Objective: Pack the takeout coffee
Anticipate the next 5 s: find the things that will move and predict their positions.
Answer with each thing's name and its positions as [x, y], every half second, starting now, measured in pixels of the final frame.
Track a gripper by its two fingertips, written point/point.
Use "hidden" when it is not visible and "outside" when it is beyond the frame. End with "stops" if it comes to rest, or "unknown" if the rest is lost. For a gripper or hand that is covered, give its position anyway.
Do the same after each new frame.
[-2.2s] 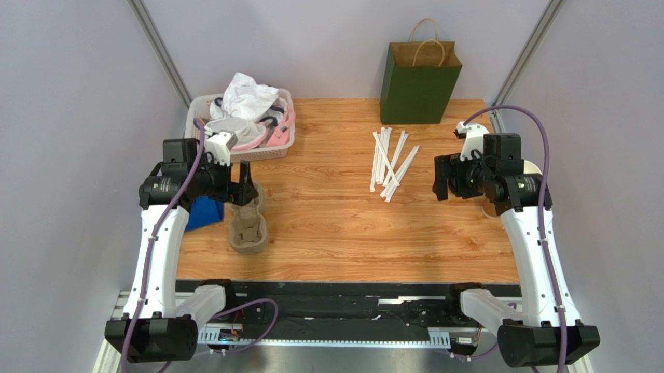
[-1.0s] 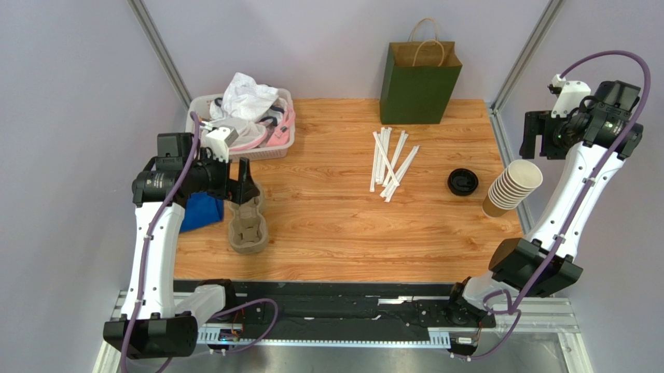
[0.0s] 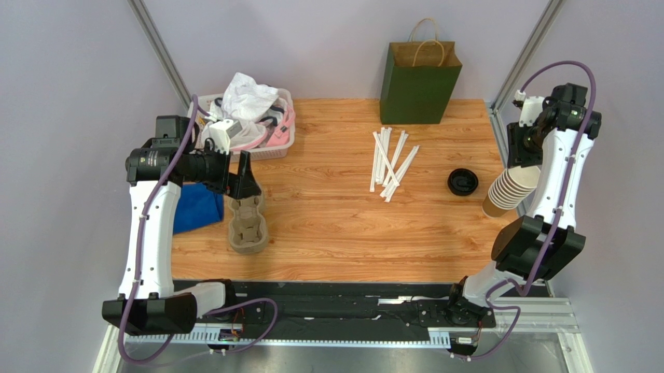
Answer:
brown paper cup: [519, 182] [519, 182] [519, 182] [518, 179] [516, 175] [500, 148] [448, 137] hidden hidden [350, 212] [350, 212]
stack of paper cups: [511, 190] [511, 190] [511, 191] [502, 190] stops
robot's left gripper: [238, 183]/[261, 192] [237, 182]/[260, 190] [238, 182]/[261, 190] [238, 182]/[261, 190] [238, 182]/[261, 190] [238, 181]/[261, 189] [241, 176]/[264, 184] [240, 177]/[265, 183] [236, 169]/[261, 170] [236, 167]/[260, 168] [237, 163]/[261, 166]
robot's right gripper: [510, 166]/[522, 166] [505, 175]/[512, 175] [511, 176]/[511, 176] [517, 170]/[517, 170] [522, 167]/[522, 167] [516, 147]/[516, 147] [455, 134]/[455, 134] [365, 206]/[365, 206] [344, 218]/[344, 218] [342, 232]/[348, 215] [405, 165]/[420, 156]

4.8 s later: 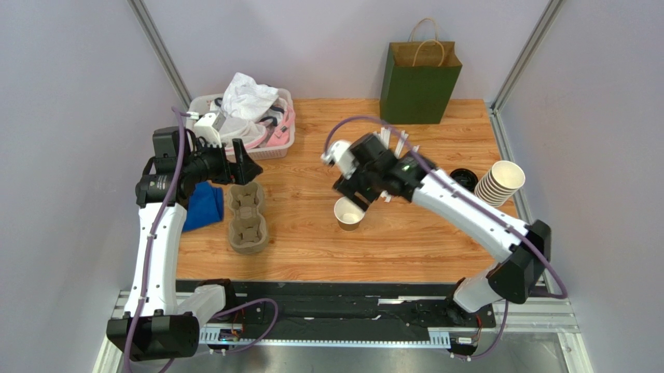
black cup lid: [463, 181] [463, 181] [463, 181] [463, 181] [463, 181] [463, 181] [463, 181] [462, 179] [461, 174] [406, 166] [364, 197]
robot's left gripper: [236, 166]/[261, 169] [238, 161]/[262, 165] [239, 160]/[263, 164] [242, 161]/[265, 164] [243, 162]/[266, 164] [243, 162]/[266, 164] [244, 162]/[267, 163] [245, 162]/[267, 163] [245, 162]/[267, 163] [243, 150]/[266, 166] [300, 170]/[302, 209]
robot's right gripper: [356, 201]/[368, 182] [438, 174]/[450, 170] [442, 182]/[452, 179] [449, 179]/[458, 176] [450, 179]/[458, 177] [451, 181]/[457, 180] [453, 183]/[456, 182] [452, 184]/[452, 184] [453, 177]/[453, 177] [403, 148]/[403, 148] [356, 215]/[356, 215]

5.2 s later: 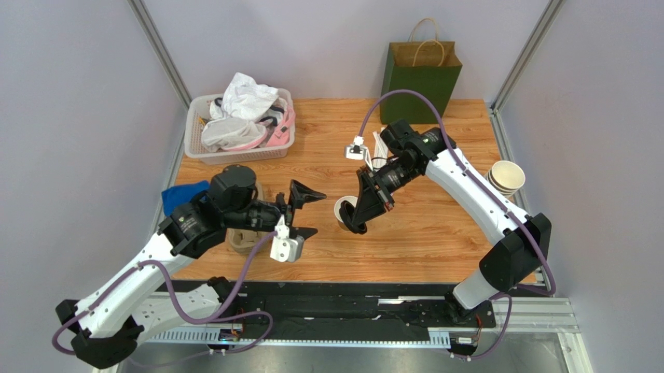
black cup lid: [352, 218] [342, 230] [336, 232] [326, 195] [309, 147] [301, 129] [301, 125] [301, 124] [318, 123] [340, 154] [349, 201]
robot's left gripper: [326, 197]/[318, 230] [339, 223]/[326, 243] [334, 233]/[330, 240] [323, 198]/[325, 205] [309, 147]/[314, 149] [302, 131]/[307, 131] [302, 127]/[307, 127] [303, 127]/[308, 126] [297, 131]/[314, 130] [251, 153]/[277, 155] [262, 173]/[282, 172]
robot's right gripper: [352, 225]/[352, 225] [341, 237]/[341, 237] [336, 241]/[335, 240] [368, 167]/[377, 158] [366, 143]/[381, 140] [338, 125]/[347, 127] [318, 132]/[324, 133] [315, 128]/[319, 129] [320, 127]/[320, 127] [358, 146]/[358, 146] [359, 198]/[359, 198]

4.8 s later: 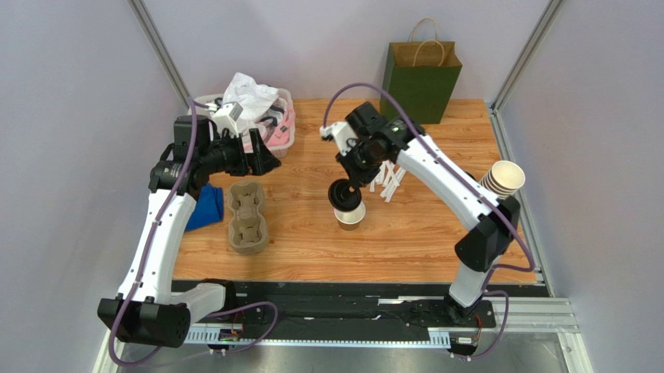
black cup lid: [344, 195] [355, 208] [351, 206] [349, 207] [349, 209] [349, 210] stops
robot's left gripper: [256, 162]/[280, 162] [268, 181]/[286, 180] [268, 176]/[286, 175] [267, 177]/[285, 175] [267, 177]/[285, 176] [267, 177]/[285, 176] [267, 177]/[286, 177] [282, 169]/[296, 174] [332, 196]/[333, 197] [344, 205]/[344, 205] [345, 213]/[345, 213]
robot's right gripper: [355, 185]/[355, 185] [362, 198]/[362, 198] [358, 191]/[358, 191] [356, 195]/[356, 195] [355, 198]/[355, 198] [355, 200]/[357, 198] [352, 205]/[361, 189] [365, 186]/[376, 176] [350, 202]/[351, 202] [350, 211]/[350, 211] [351, 219]/[351, 219]

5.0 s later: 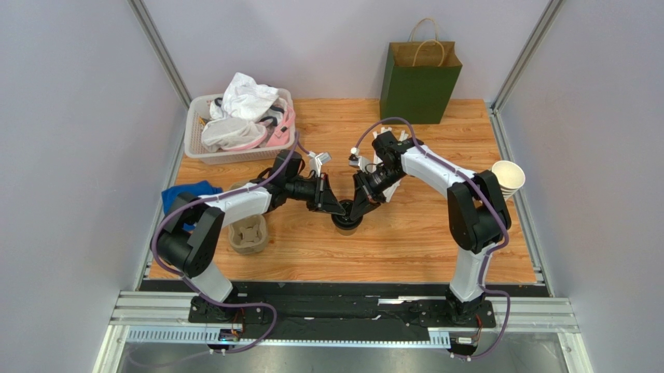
robot's left gripper: [345, 213]/[345, 213] [348, 212]/[348, 212] [349, 213]/[349, 213] [348, 212]/[348, 212] [340, 203]/[343, 204] [325, 211]/[332, 213] [337, 209]/[339, 210] [349, 211]/[350, 211] [328, 213]/[332, 214] [349, 215]/[349, 215] [347, 215]/[347, 215]
robot's right gripper: [351, 219]/[351, 219] [353, 219]/[353, 219] [354, 223]/[354, 223] [357, 215]/[358, 216] [359, 207]/[365, 208] [358, 210]/[363, 209] [355, 212]/[358, 211] [355, 206]/[358, 206] [357, 207]/[360, 206] [349, 210]/[349, 210] [345, 210]/[346, 210]

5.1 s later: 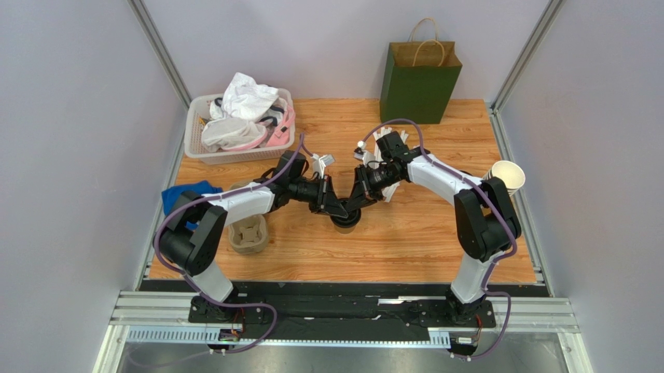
robot's left gripper: [346, 215]/[346, 215] [346, 214]/[346, 214] [346, 215]/[346, 215] [346, 216]/[346, 216] [346, 216]/[346, 216] [342, 203]/[344, 202] [322, 207]/[326, 208] [324, 211]/[328, 211] [326, 207]/[331, 207] stops
robot's right gripper: [345, 210]/[346, 210] [345, 208]/[345, 208] [345, 209]/[345, 209] [344, 210]/[344, 210] [343, 210]/[343, 210] [341, 196]/[345, 196] [363, 206]/[368, 207] [362, 209]/[366, 210] [360, 211]/[364, 212] stops

